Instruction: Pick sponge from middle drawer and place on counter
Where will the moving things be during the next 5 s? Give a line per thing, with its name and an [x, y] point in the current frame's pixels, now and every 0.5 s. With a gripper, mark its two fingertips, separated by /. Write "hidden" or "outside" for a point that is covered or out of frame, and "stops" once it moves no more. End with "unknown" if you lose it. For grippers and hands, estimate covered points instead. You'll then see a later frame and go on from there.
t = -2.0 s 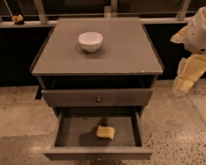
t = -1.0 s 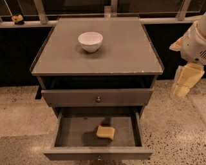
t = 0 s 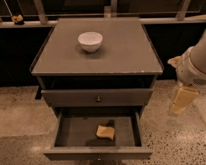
robot gripper with yellow fingers: [168, 62]/[173, 115] [164, 69]/[173, 120] [160, 76]/[173, 126] [158, 94]/[169, 140] [157, 111]/[165, 155] [151, 124]/[159, 164] [136, 130]/[148, 164] [129, 129]/[139, 164] [130, 129]/[137, 164] [128, 127]/[135, 164] [122, 122]/[129, 159]

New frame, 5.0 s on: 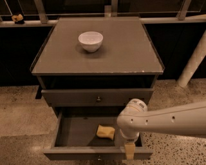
robot gripper with yellow fingers: [122, 122]/[129, 159] [116, 121]/[125, 157] [112, 120]/[125, 156] [111, 120]/[124, 155] [108, 118]/[120, 152] [104, 116]/[116, 150] [103, 116]/[114, 149] [103, 114]/[113, 146] [101, 109]/[111, 139] [104, 112]/[112, 142] [104, 117]/[111, 146]

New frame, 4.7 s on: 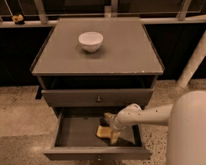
yellow sponge: [106, 132] [106, 132] [106, 132] [105, 133] [105, 135] [105, 137] [106, 140] [107, 137] [113, 131] [120, 128] [122, 128]
robot gripper with yellow fingers: [104, 114]/[112, 144] [104, 119]/[111, 147] [104, 120]/[110, 148] [104, 125]/[110, 148] [104, 128]/[110, 147] [105, 130]/[110, 147] [106, 133]/[110, 147] [106, 131]/[110, 144] [112, 125]/[116, 139] [119, 121]/[122, 136] [123, 119]/[123, 132]

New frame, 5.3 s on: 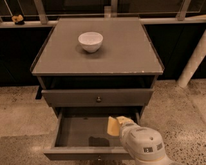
yellow sponge: [115, 127] [119, 117] [128, 97] [129, 85] [130, 73] [128, 63] [126, 53] [127, 44] [128, 34] [128, 31] [128, 31]
robot gripper with yellow fingers: [116, 118]/[117, 131] [121, 109]/[122, 121] [131, 89]/[132, 101] [132, 76]/[133, 89] [134, 64]/[135, 77] [132, 54]/[132, 66] [129, 44]/[130, 56] [131, 35]/[131, 48] [131, 25]/[132, 39] [131, 22]/[132, 37] [131, 22]/[132, 37]

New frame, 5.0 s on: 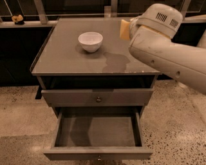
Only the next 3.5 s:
yellow sponge: [128, 31] [131, 31] [134, 34] [132, 36] [131, 37] [129, 42] [127, 47] [127, 47]
robot gripper with yellow fingers: [131, 22]/[132, 37] [133, 24]/[135, 39] [135, 28]/[138, 43] [133, 30]/[136, 45] [132, 31]/[135, 46] [130, 35]/[133, 50] [128, 40]/[130, 55] [128, 39]/[131, 56]

